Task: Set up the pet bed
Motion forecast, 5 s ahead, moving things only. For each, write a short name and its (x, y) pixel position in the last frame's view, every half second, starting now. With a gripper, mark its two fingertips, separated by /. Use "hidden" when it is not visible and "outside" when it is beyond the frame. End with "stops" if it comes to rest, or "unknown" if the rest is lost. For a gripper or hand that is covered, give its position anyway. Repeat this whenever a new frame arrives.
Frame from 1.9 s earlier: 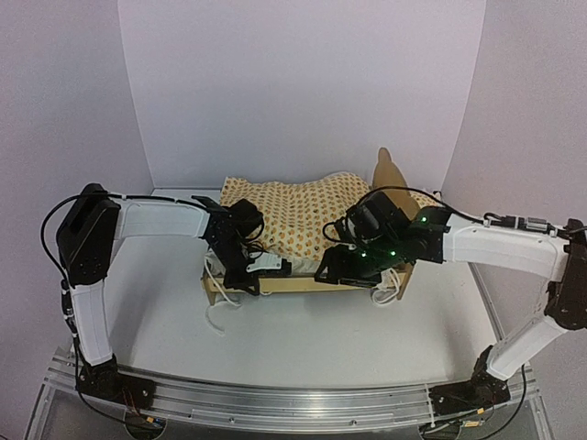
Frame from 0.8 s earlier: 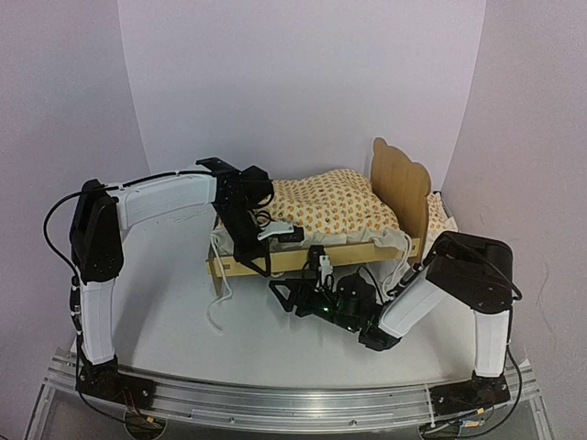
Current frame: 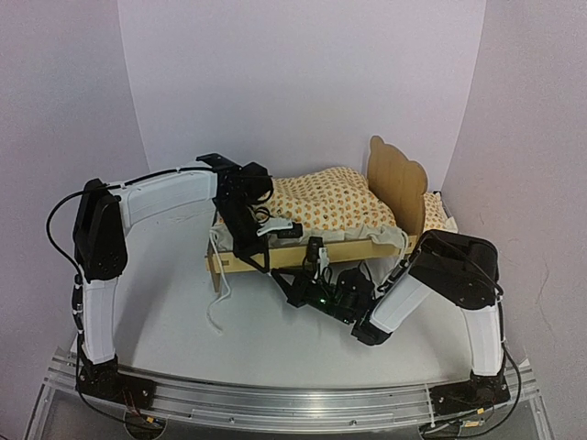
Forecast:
robot's left gripper: (268, 270)/(268, 271) (270, 262)/(270, 264) (261, 272)/(261, 273) (259, 272)/(260, 279) (264, 239)/(255, 261) (214, 316)/(194, 337) (224, 324)/(223, 326) (241, 294)/(241, 294) (259, 278)/(259, 278) (258, 275)/(258, 275) (255, 272)/(257, 279)
robot's right gripper: (275, 270)/(275, 270) (284, 296)/(285, 296) (270, 323)/(270, 323) (253, 327)/(253, 327) (265, 332)/(266, 332) (267, 329)/(267, 329) (266, 332)/(270, 332) (272, 316)/(293, 313) (246, 294)/(266, 283) (245, 295)/(259, 290) (254, 287)/(255, 287)

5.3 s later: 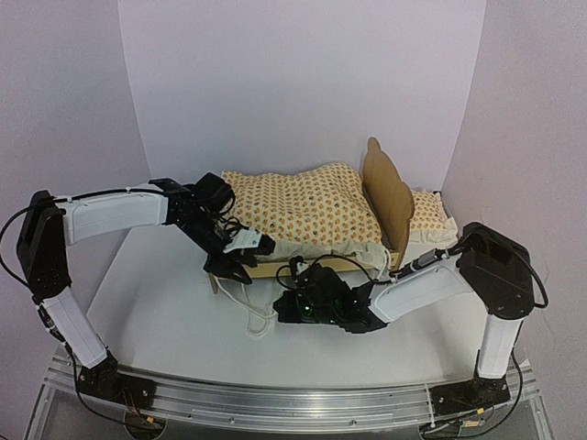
robot's left gripper: (256, 268)/(250, 283) (252, 290)/(245, 299) (249, 288)/(241, 297) (247, 287)/(246, 287) (239, 274)/(239, 274) (222, 284)/(222, 285) (232, 282)/(232, 282) (235, 286)/(234, 286) (227, 289)/(226, 308) (209, 292)/(211, 300) (211, 308)/(212, 318)
robot's right gripper: (276, 305)/(276, 305) (279, 309)/(279, 309) (268, 322)/(269, 322) (267, 320)/(268, 320) (254, 275)/(254, 275) (233, 274)/(234, 273) (240, 295)/(240, 295) (223, 310)/(223, 310) (222, 319)/(222, 319) (218, 321)/(219, 321) (215, 318)/(216, 318)

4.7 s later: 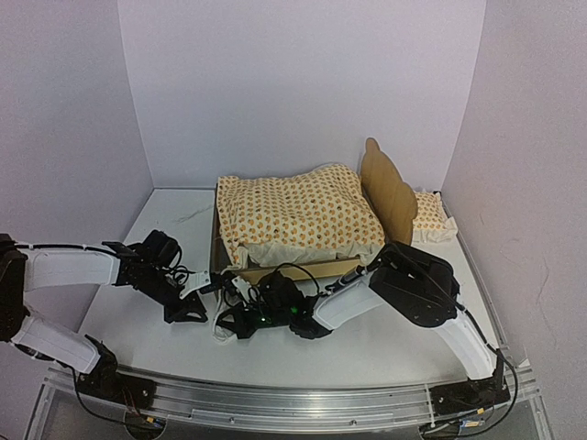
robot's left gripper: (205, 311)/(206, 318) (214, 308)/(215, 319) (219, 312)/(219, 321) (218, 315)/(218, 322) (217, 306)/(216, 315) (215, 310)/(214, 315) (210, 306)/(209, 317) (214, 300)/(213, 305) (213, 306)/(213, 307) stops
robot's right gripper: (217, 320)/(217, 320) (216, 317)/(216, 317) (214, 316)/(214, 316) (214, 317)/(215, 317) (212, 310)/(212, 310) (210, 310)/(210, 310) (212, 303)/(212, 302) (212, 300)/(212, 299) (210, 299)/(211, 298) (215, 304)/(220, 301) (233, 315)/(247, 307)

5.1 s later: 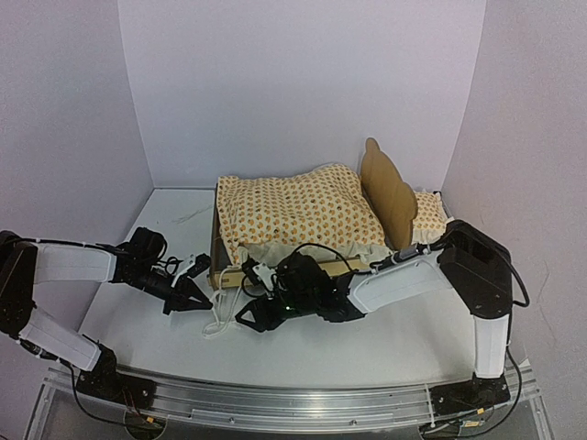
robot's left gripper: (211, 304)/(211, 305) (211, 303)/(211, 303) (211, 303)/(211, 303) (212, 275)/(213, 275) (175, 199)/(175, 199) (154, 173)/(154, 173) (180, 257)/(180, 257) (156, 349)/(156, 350) (153, 335)/(153, 335) (177, 258)/(171, 280) (237, 234)/(244, 257)
robot's right gripper: (237, 319)/(251, 310) (232, 334)/(242, 313) (232, 331)/(240, 315) (250, 328)/(250, 328) (282, 320)/(283, 320) (279, 313)/(279, 313) (259, 342)/(260, 342) (239, 363)/(240, 363) (272, 379)/(272, 379) (241, 316)/(264, 301) (353, 227)/(380, 227)

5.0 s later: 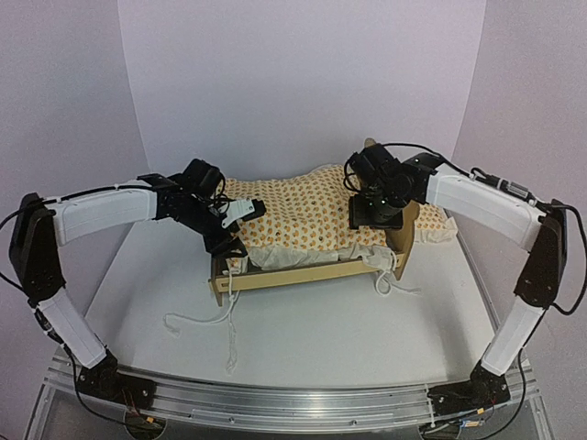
patterned mattress cushion with white tie cords: (299, 218) (299, 218) (296, 215) (292, 225) (291, 227) (291, 227) (292, 227) (287, 225) (282, 223) stops
robot's left gripper: (237, 230)/(245, 254) (231, 256)/(235, 266) (220, 237)/(220, 237) (212, 252)/(212, 254) (218, 243)/(213, 267) (290, 244)/(284, 274) (310, 255)/(309, 271) (299, 234)/(299, 234) (278, 219)/(278, 220) (266, 213)/(266, 214) (267, 215)/(268, 215)
robot's right gripper: (351, 223)/(378, 224) (367, 254)/(382, 254) (382, 246)/(382, 246) (385, 238)/(385, 238) (367, 243)/(387, 244) (387, 233)/(412, 237) (386, 258)/(402, 259) (391, 279)/(401, 280) (380, 276)/(391, 273) (368, 288)/(376, 273) (351, 281)/(356, 272)

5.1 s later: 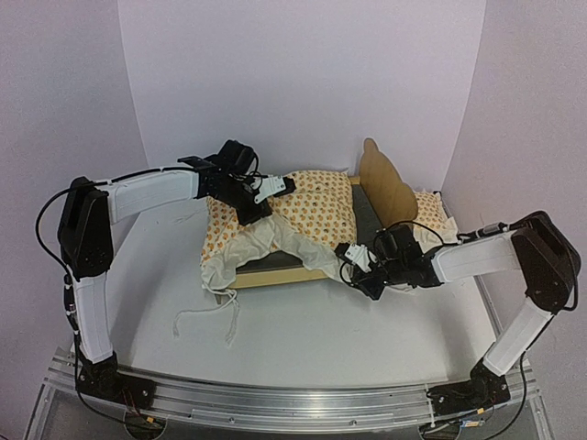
robot's left gripper: (268, 214)/(268, 214) (269, 214)/(269, 214) (269, 214)/(269, 214) (277, 205)/(279, 228) (323, 210)/(328, 238) (326, 228)/(326, 228) (313, 212)/(313, 212) stops
robot's right gripper: (349, 282)/(353, 275) (355, 271)/(355, 271) (362, 207)/(362, 207) (349, 200)/(350, 199) (328, 215)/(329, 215) (321, 211)/(331, 216) (355, 284)/(367, 280) (347, 292)/(355, 287) (348, 292)/(348, 292) (364, 244)/(364, 244) (371, 223)/(371, 223)

